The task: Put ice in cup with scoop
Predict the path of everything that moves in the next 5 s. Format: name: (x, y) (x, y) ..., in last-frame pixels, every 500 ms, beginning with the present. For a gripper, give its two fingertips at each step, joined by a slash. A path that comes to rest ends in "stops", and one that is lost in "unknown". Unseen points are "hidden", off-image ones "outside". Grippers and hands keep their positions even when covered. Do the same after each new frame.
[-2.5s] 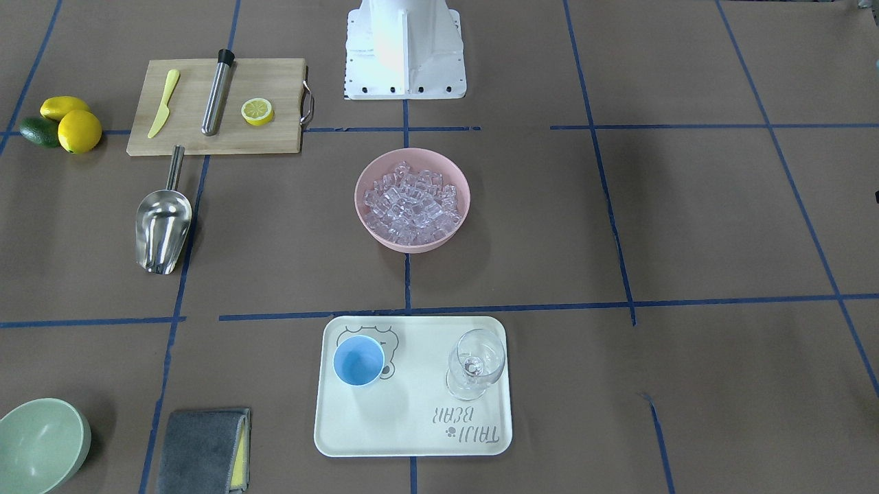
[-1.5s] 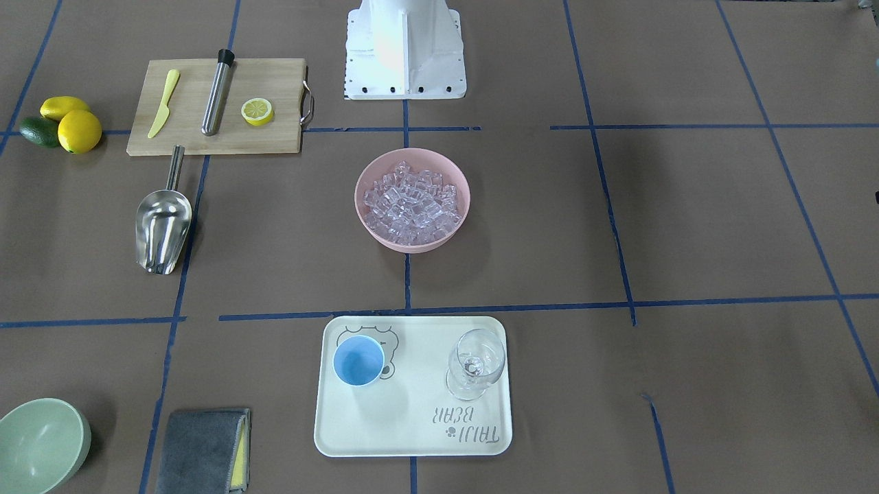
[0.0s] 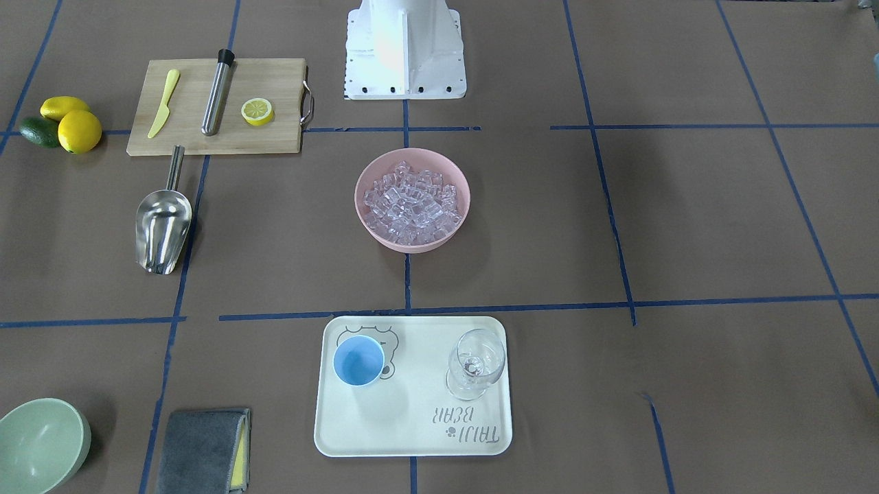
robot's left gripper: outside outside/(864, 219) outside/(840, 235) outside/(822, 248) (847, 288)/(785, 250) (764, 284)/(715, 241) (646, 260)/(618, 215) (578, 245)/(561, 202) (533, 238)/(523, 197) (511, 235)/(502, 195) (508, 236)/(498, 196)
robot's right gripper: outside outside outside outside outside outside outside outside outside (97, 216)/(39, 225) (192, 211)/(139, 215)

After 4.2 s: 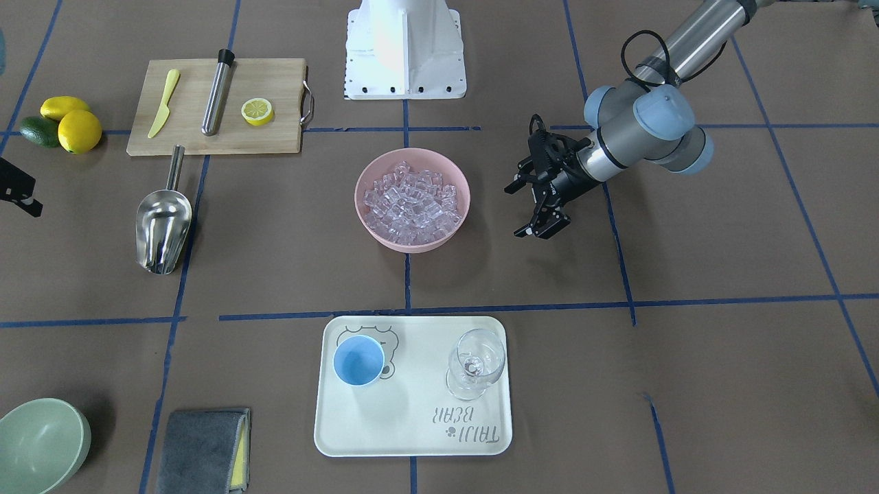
metal scoop: (165, 220) (165, 220) (165, 220) (165, 220) (165, 220) (165, 220) (165, 220) (164, 220) (164, 220) (174, 216) (195, 207)
robot's left gripper: (519, 235)/(509, 195) (509, 235)/(499, 195) (501, 238)/(492, 198) (476, 233)/(467, 192) (467, 231)/(458, 191) stops
robot's right gripper: (37, 213)/outside (151, 218)/(95, 226) (205, 195)/(152, 198) (206, 170)/(155, 169) (220, 171)/(170, 167) (205, 167)/(159, 162) (196, 163)/(156, 159) (200, 161)/(166, 158) (190, 160)/(179, 159) stops

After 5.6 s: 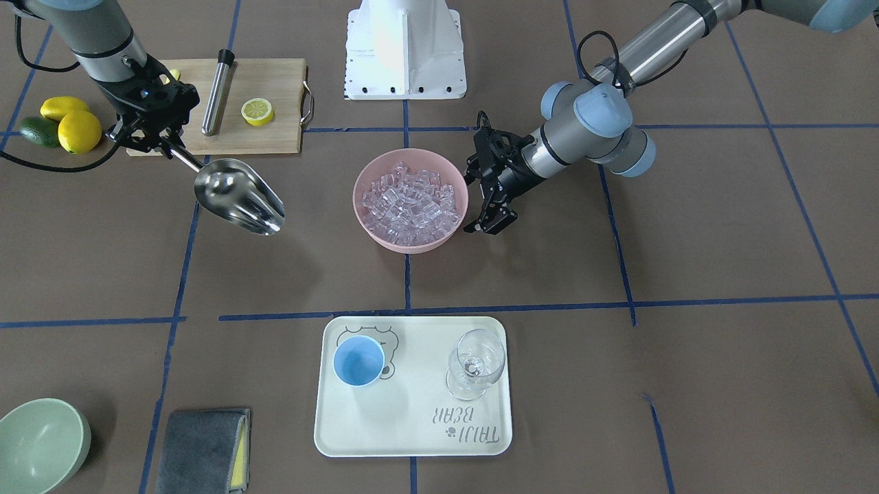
metal scoop: (232, 189) (270, 163) (307, 140) (330, 142) (352, 144) (354, 145) (354, 145) (362, 158) (373, 176) (383, 193) (389, 202)
portion of clear ice cubes: (407, 203) (407, 203) (407, 203) (407, 203) (407, 203) (407, 203) (407, 203) (408, 206) (409, 211) (411, 215) (415, 221)
robot's right gripper: (181, 148)/(172, 155) (207, 104)/(198, 112) (238, 80)/(228, 88) (277, 69)/(268, 77) (299, 74)/(290, 82) (292, 69)/(283, 77) (301, 72)/(293, 80) (313, 91)/(306, 99) (324, 115)/(316, 122) (331, 140)/(323, 147) (335, 153)/(328, 161)

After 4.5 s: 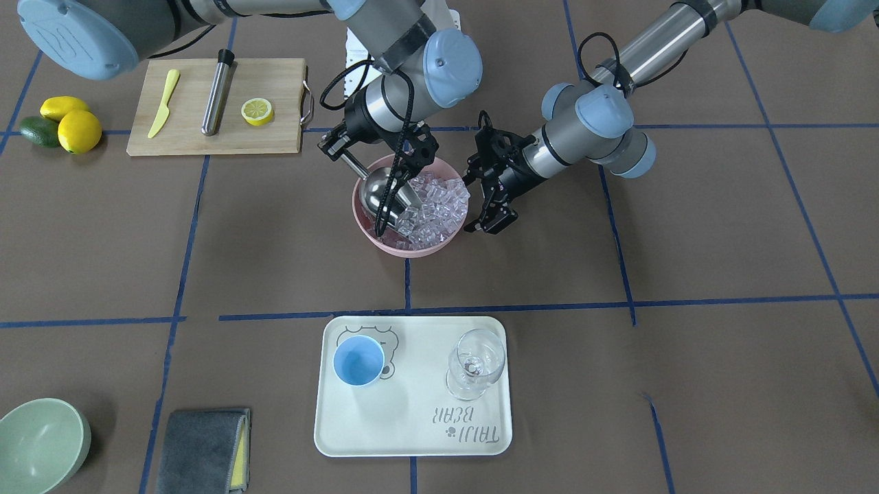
metal scoop: (383, 193) (389, 202) (390, 200) (387, 193) (387, 183) (376, 185) (344, 209) (312, 232) (304, 256) (309, 280) (309, 289)
portion of clear ice cubes: (411, 215) (415, 221) (415, 220) (414, 213) (413, 203) (401, 205) (366, 233) (331, 261) (321, 287) (326, 312) (333, 327)
robot's right gripper: (331, 140)/(323, 147) (335, 153)/(328, 161) (322, 153)/(315, 161) (324, 157)/(317, 164) (325, 144)/(318, 152) (317, 139)/(309, 147) (298, 148)/(287, 155) (280, 157)/(268, 162) (275, 183)/(261, 187) (270, 209)/(257, 215) (248, 204)/(235, 210)

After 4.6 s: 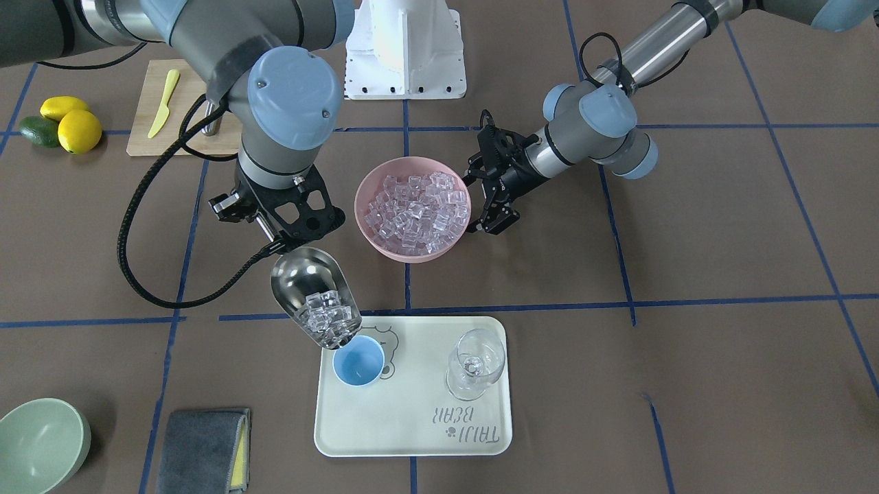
metal scoop: (310, 287) (308, 290) (305, 293) (304, 294) (306, 292) (297, 293) (269, 298) (202, 266) (135, 234) (106, 219) (120, 219)
portion of clear ice cubes: (327, 318) (335, 330) (344, 341) (351, 352) (356, 361) stops
robot's right gripper: (263, 210)/(251, 216) (245, 202)/(233, 209) (228, 205)/(215, 213) (239, 207)/(226, 216) (240, 207)/(227, 215) (240, 206)/(228, 215) (210, 202)/(195, 209) (152, 180)/(136, 185) (125, 142)/(109, 143) (123, 130)/(109, 131) (140, 142)/(127, 141)

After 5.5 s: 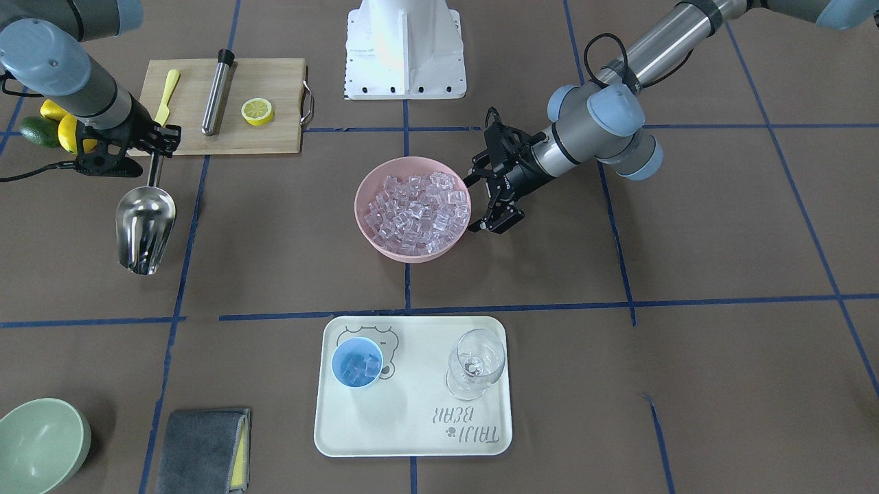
metal scoop: (146, 220) (155, 220) (164, 220) stops
robot's left gripper: (471, 230)/(462, 190) (471, 230)/(462, 190) (471, 230)/(462, 190) (471, 230)/(462, 190) (471, 230)/(462, 190) (472, 231)/(463, 190) (476, 232)/(466, 192) (488, 243)/(476, 202) (545, 274)/(524, 233) (681, 315)/(641, 274) (854, 318)/(793, 288)
robot's right gripper: (170, 152)/(158, 152) (188, 153)/(177, 153) (190, 154)/(179, 154) (198, 160)/(179, 159) (213, 168)/(166, 165) (158, 194)/(104, 190) (47, 208)/outside outside outside outside outside

